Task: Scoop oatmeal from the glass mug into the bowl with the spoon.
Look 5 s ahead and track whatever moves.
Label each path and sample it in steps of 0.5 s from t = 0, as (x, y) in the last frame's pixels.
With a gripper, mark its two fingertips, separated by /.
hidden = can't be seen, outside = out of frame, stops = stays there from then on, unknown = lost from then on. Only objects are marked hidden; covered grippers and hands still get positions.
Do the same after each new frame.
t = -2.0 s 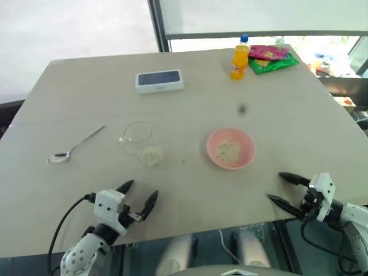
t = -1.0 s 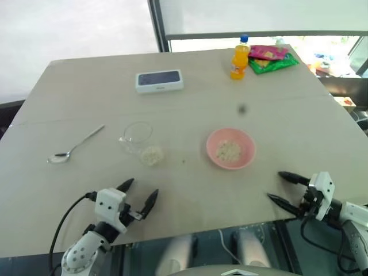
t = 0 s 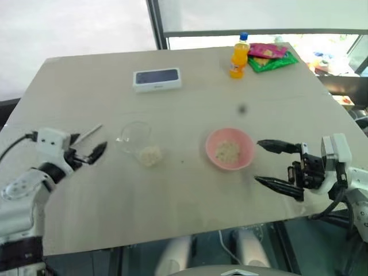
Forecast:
metal spoon: (72, 146) (72, 146) (74, 115) (77, 77) (106, 41) (174, 41) (193, 43) (191, 46) (221, 44) (241, 81) (242, 86)
glass mug: (142, 144) (142, 144) (140, 144) (138, 145) (136, 145) (129, 147) (125, 148) (125, 148) (125, 150) (125, 150) (130, 147)
left gripper: (80, 134)/(107, 141) (68, 139)/(92, 147) (71, 112)/(89, 117) (74, 77)/(84, 80) (104, 41)/(108, 44) (170, 40)/(173, 44) (190, 42)/(193, 46) (188, 46)/(190, 51) (117, 0)/(163, 3) (77, 88)/(100, 99) (77, 152)/(97, 159)
right gripper: (256, 143)/(254, 177) (259, 136)/(250, 166) (262, 123)/(249, 147) (263, 106)/(248, 126) (265, 75)/(246, 87) (210, 26)/(199, 27) (199, 13)/(192, 11) (202, 18)/(199, 18) (237, 16)/(235, 16) (258, 59)/(256, 60) (258, 65)/(256, 66)

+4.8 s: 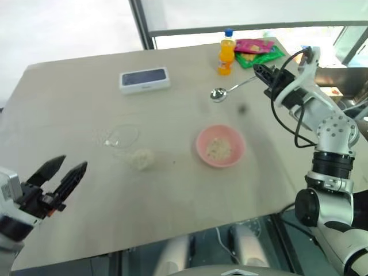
metal spoon: (240, 85) (246, 86) (251, 85) (252, 86) (221, 63) (206, 82) (198, 114) (211, 105) (221, 95) (224, 98) (224, 104)
glass mug: (131, 147) (129, 148) (130, 148) (133, 146) (165, 125) (179, 118) (187, 116) (189, 116) (191, 116) (194, 117) (196, 117)
left gripper: (66, 155)/(87, 162) (94, 147)/(113, 154) (106, 140)/(123, 145) (117, 132)/(124, 135) (151, 109)/(155, 113) (169, 100)/(172, 104) (181, 96)/(183, 99) (182, 96)/(185, 99) (182, 96)/(185, 99) (184, 97)/(187, 101) (186, 99)/(188, 102)
right gripper: (255, 64)/(253, 66) (262, 65)/(259, 67) (267, 64)/(265, 65) (268, 65)/(265, 67) (234, 32)/(232, 34) (213, 58)/(211, 60) (198, 101)/(195, 103) (217, 88)/(215, 90) (232, 76)/(229, 79) (239, 81)/(237, 83) (242, 89)/(240, 92)

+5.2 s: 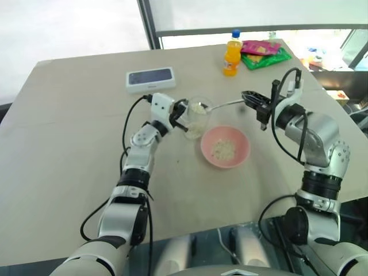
metal spoon: (224, 105) (230, 98) (241, 109) (246, 114) (246, 110) (247, 105) (235, 100) (218, 87) (207, 108) (201, 112) (197, 115)
left gripper: (186, 99)/(188, 103) (186, 99)/(188, 103) (185, 99)/(188, 103) (185, 100)/(188, 103) (186, 101)/(188, 104) (186, 102)/(189, 105) (186, 102)/(188, 105) (185, 103)/(187, 106) (182, 105)/(186, 109) (178, 108)/(185, 115) (172, 108)/(183, 117)
right gripper: (244, 91)/(241, 93) (251, 85)/(248, 87) (261, 95)/(259, 97) (262, 99)/(260, 101) (256, 91)/(254, 94) (250, 84)/(248, 86) (240, 77)/(237, 80) (223, 55)/(220, 58) (213, 66)/(209, 68) (219, 61)/(214, 63) (224, 57)/(219, 59)

